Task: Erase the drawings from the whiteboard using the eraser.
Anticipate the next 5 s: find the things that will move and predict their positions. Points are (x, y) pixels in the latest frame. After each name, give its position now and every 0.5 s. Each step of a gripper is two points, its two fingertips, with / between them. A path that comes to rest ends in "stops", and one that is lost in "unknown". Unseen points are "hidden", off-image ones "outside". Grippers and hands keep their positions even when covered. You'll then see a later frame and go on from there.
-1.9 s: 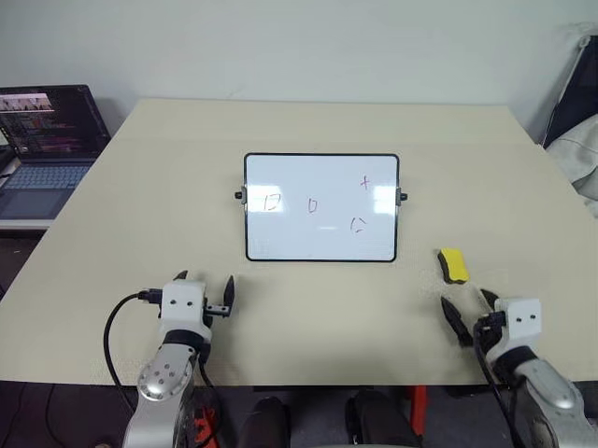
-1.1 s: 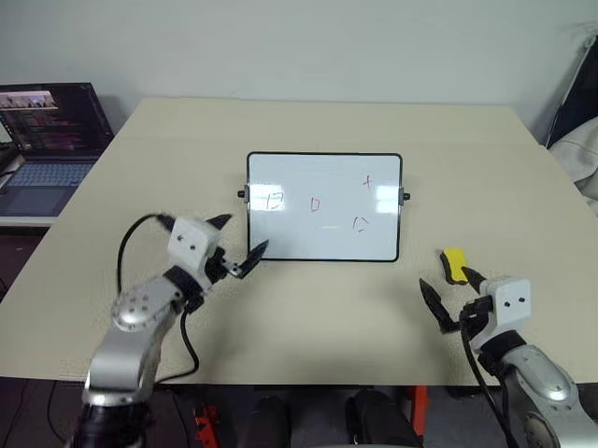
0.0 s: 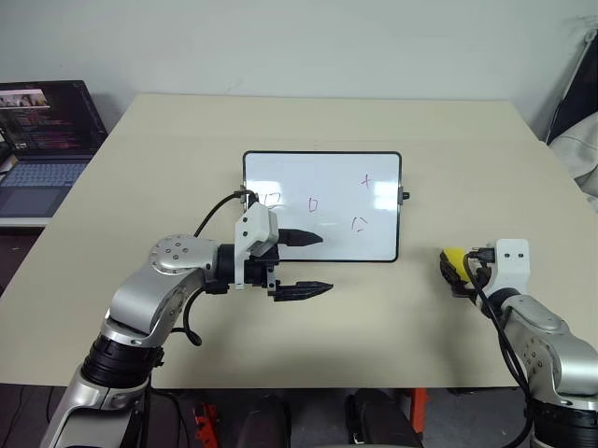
yellow and black eraser: (454, 266) (462, 261) (430, 229) (398, 196) (382, 189) (389, 219) (396, 248) (398, 263) (388, 248) (369, 239) (374, 226)
left gripper: (323, 240)/(334, 286) (318, 240)/(331, 284) (311, 224)/(329, 264) (304, 208)/(327, 244) (299, 204)/(324, 237) (293, 220)/(317, 253) (287, 236)/(310, 269) (282, 247)/(304, 279) (284, 247)/(304, 280) (289, 246)/(310, 281) (291, 245)/(311, 281)
right gripper: (441, 252)/(469, 251) (445, 249)/(472, 248) (413, 220)/(438, 216) (381, 192)/(405, 184) (364, 189)/(387, 178) (369, 219)/(392, 208) (374, 249)/(396, 238) (374, 264)/(396, 254) (365, 248)/(388, 238) (357, 242)/(374, 231) (363, 231)/(379, 218)

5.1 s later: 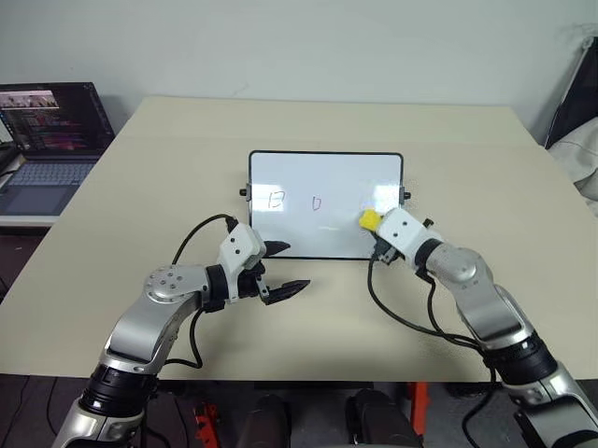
yellow and black eraser: (376, 223) (375, 222) (361, 245) (352, 238) (339, 227) (324, 212) (316, 210) (320, 199) (304, 214) (286, 210) (271, 200)
left gripper: (291, 245)/(311, 281) (291, 247)/(311, 282) (246, 239)/(275, 263) (237, 235)/(268, 260) (240, 235)/(270, 260) (242, 234)/(272, 260) (243, 235)/(273, 261) (222, 236)/(255, 258) (198, 228)/(234, 246) (197, 220)/(234, 238) (202, 222)/(237, 242)
right gripper: (365, 229)/(381, 216) (364, 227)/(380, 215) (338, 246)/(361, 235) (331, 240)/(353, 228) (322, 231)/(341, 218) (313, 218)/(328, 204) (306, 215)/(320, 201) (300, 203)/(323, 189) (283, 219)/(306, 205) (271, 216)/(288, 200) (265, 207)/(274, 191)

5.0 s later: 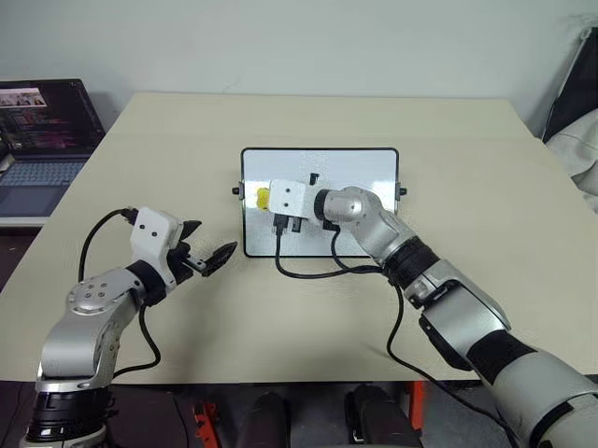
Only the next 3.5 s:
yellow and black eraser: (271, 200) (281, 189) (292, 185) (322, 185) (378, 216) (434, 247) (447, 254) (450, 256)
left gripper: (202, 222)/(237, 242) (209, 221)/(243, 242) (215, 220)/(248, 242) (250, 213)/(279, 242) (316, 224)/(336, 261) (383, 234)/(394, 280) (340, 241)/(357, 277) (211, 263)/(253, 269)
right gripper: (265, 207)/(274, 191) (272, 196)/(283, 180) (279, 192)/(294, 175) (303, 189)/(325, 176) (361, 213)/(384, 204) (419, 238)/(444, 233) (430, 245)/(464, 242) (429, 282)/(468, 271)

